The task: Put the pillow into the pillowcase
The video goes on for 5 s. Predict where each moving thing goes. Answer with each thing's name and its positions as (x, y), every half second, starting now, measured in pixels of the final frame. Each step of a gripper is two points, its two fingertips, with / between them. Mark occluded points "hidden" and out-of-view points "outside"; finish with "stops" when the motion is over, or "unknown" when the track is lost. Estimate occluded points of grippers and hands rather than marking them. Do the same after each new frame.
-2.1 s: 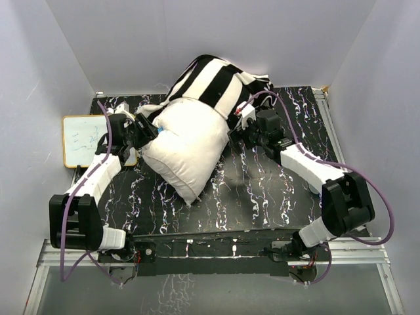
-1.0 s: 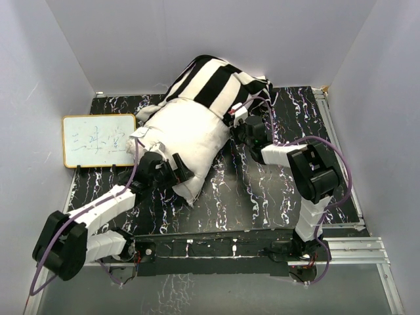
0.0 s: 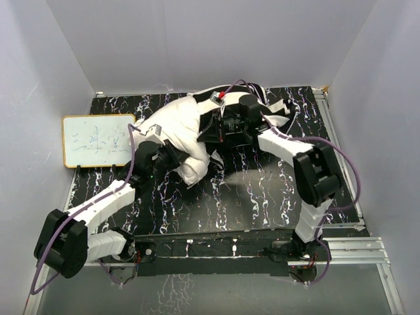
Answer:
white pillow: (189, 131) (193, 135) (199, 143) (202, 148) (205, 150) (214, 158) (229, 166) (225, 158) (216, 149) (209, 157) (209, 157)
black and white striped pillowcase: (244, 114) (240, 111) (248, 121) (257, 132) (260, 136) (268, 138) (280, 146) (275, 146) (267, 137) (264, 135) (268, 139)
robot's left gripper: (187, 155)/(189, 154) (191, 163)/(193, 163) (169, 170)/(188, 173) (155, 130)/(179, 129) (154, 134)/(172, 127) (187, 143)/(188, 143) (199, 149)/(201, 151) (199, 134)/(200, 136) (191, 96)/(192, 97) (191, 160)/(192, 161) (196, 156)/(207, 165)
robot's right gripper: (195, 140)/(196, 139) (200, 144)/(201, 143) (229, 178)/(229, 167) (220, 131)/(224, 110) (209, 117)/(212, 114) (223, 138)/(223, 136) (240, 127)/(245, 118) (232, 126)/(234, 123) (207, 95)/(207, 94) (218, 159)/(218, 158) (223, 173)/(223, 171)

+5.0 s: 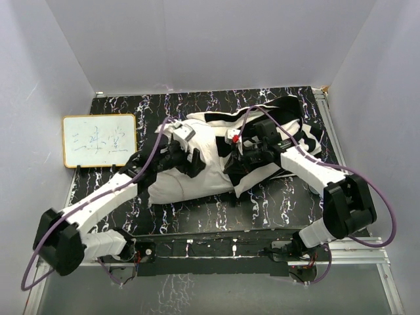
white pillow: (209, 157) (205, 157) (214, 155) (222, 152) (221, 152) (220, 151) (217, 149) (215, 144) (212, 143) (210, 142) (211, 139)
black and white striped pillowcase: (268, 140) (268, 141) (264, 127) (262, 116) (264, 122) (266, 129) (268, 132) (268, 129) (269, 132) (265, 129) (259, 119)
robot's left gripper: (194, 154)/(207, 165) (143, 140)/(166, 137) (190, 145)/(191, 145) (195, 141)/(197, 140) (185, 143)/(188, 140) (155, 135)/(175, 133) (217, 176)/(231, 200) (213, 162)/(220, 171) (219, 165)/(220, 167) (215, 158)/(216, 160) (218, 142)/(219, 143)
robot's right gripper: (223, 173)/(223, 171) (226, 176)/(226, 174) (207, 139)/(207, 138) (178, 127)/(178, 127) (193, 141)/(196, 138) (226, 150)/(227, 123) (258, 163)/(270, 149) (249, 161)/(258, 150) (246, 152)/(248, 151) (230, 145)/(231, 144) (205, 122)/(205, 122)

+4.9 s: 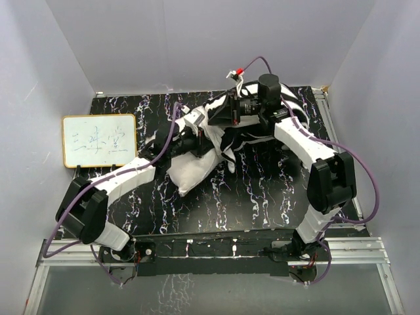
white pillow: (211, 139) (209, 139) (207, 140) (211, 137) (213, 135) (214, 142) (207, 140) (196, 133) (190, 128) stops
black and white striped pillowcase: (259, 118) (255, 121) (251, 125) (257, 118) (264, 112) (265, 114) (253, 111) (243, 105) (240, 101) stops
robot's left gripper: (216, 143)/(218, 144) (209, 148)/(210, 148) (207, 142)/(207, 142) (214, 136)/(214, 136) (215, 99)/(216, 99) (208, 119)/(209, 118) (137, 113)/(156, 105) (150, 168)/(167, 162) (156, 172)/(171, 162) (165, 165)/(173, 160) (174, 159)/(177, 158)
robot's right gripper: (207, 122)/(207, 122) (210, 144)/(213, 139) (235, 170)/(242, 153) (225, 162)/(233, 158) (209, 103)/(210, 102) (200, 106)/(201, 105) (200, 118)/(206, 105) (220, 153)/(232, 136) (204, 151)/(222, 139) (208, 146)/(218, 139) (213, 143)/(215, 142)

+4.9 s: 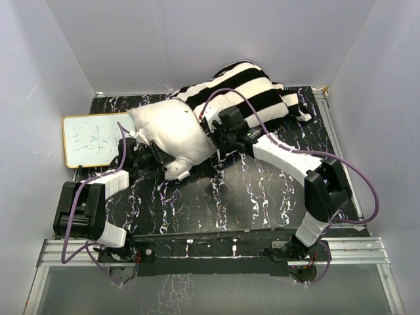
white pillow: (190, 127) (193, 127) (203, 125) (226, 118) (216, 130) (192, 128) (193, 125) (197, 121) (205, 117) (210, 115) (213, 116)
black and white striped pillowcase: (240, 102) (240, 106) (249, 104) (273, 92) (267, 101) (234, 113) (237, 108) (240, 104) (246, 101) (249, 99) (255, 98)
robot's left gripper: (173, 159)/(175, 158) (186, 153)/(188, 152) (197, 141)/(198, 140) (237, 109)/(236, 108) (189, 153)/(188, 151) (167, 155)/(166, 152) (175, 153)/(175, 151) (184, 139)/(185, 136) (194, 121)/(196, 119) (195, 127)/(197, 125) (198, 125)/(200, 123)
robot's right gripper: (214, 143)/(216, 141) (165, 139)/(166, 137) (187, 119)/(188, 117) (207, 86)/(208, 83) (185, 129)/(186, 128) (171, 144)/(172, 129) (225, 155)/(227, 130) (235, 130)/(235, 127) (225, 99)/(230, 82) (244, 141)/(251, 117) (243, 114)/(244, 111)

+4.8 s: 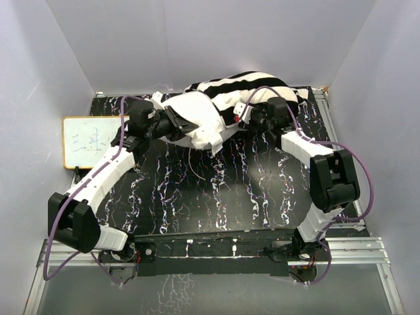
white pillow: (210, 115) (220, 119) (227, 138) (231, 150) (231, 150) (229, 151) (224, 153) (220, 155) (221, 156) (224, 156) (213, 148)
black and white striped pillowcase: (249, 98) (266, 98) (275, 123) (281, 136) (285, 131) (282, 126) (274, 122) (266, 118) (273, 134) (273, 130) (254, 122)
robot's left gripper: (197, 128)/(199, 126) (204, 116)/(205, 114) (199, 143)/(199, 140) (192, 141)/(192, 138) (191, 146)/(192, 143) (192, 146)/(192, 144) (192, 147)/(192, 145) (191, 150)/(191, 148) (171, 150)/(179, 138) (193, 180)/(207, 174) (207, 133)/(208, 132)
robot's right gripper: (242, 119)/(245, 110) (251, 90)/(252, 87) (228, 116)/(231, 109) (239, 109)/(252, 87) (241, 139)/(254, 122) (252, 133)/(259, 124) (240, 135)/(242, 133) (191, 140)/(191, 139) (219, 137)/(220, 136) (213, 139)/(213, 138) (189, 115)/(189, 115)

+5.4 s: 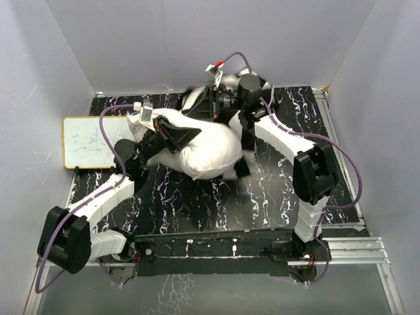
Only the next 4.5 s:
white pillow: (200, 139) (205, 150) (203, 145) (200, 140) (197, 133) (194, 122) (216, 124) (224, 125) (224, 125) (218, 132)
black and white striped pillowcase: (233, 115) (226, 115) (231, 116) (234, 117) (237, 113) (241, 107) (266, 121) (276, 125) (277, 125) (273, 109)
robot's left gripper: (199, 126)/(200, 128) (198, 161)/(200, 161) (179, 162)/(193, 161) (179, 164)/(198, 164) (206, 156)/(220, 175) (206, 133)/(207, 135) (217, 126)/(219, 127) (215, 138)/(229, 144) (184, 142)/(202, 143) (222, 132)/(223, 132)
robot's right gripper: (184, 118)/(184, 117) (195, 138)/(195, 138) (217, 151)/(220, 135) (245, 172)/(257, 160) (237, 159)/(250, 156) (227, 159)/(227, 158) (218, 161)/(218, 160) (233, 161)/(233, 161) (235, 159)/(235, 159) (206, 113)/(207, 112)

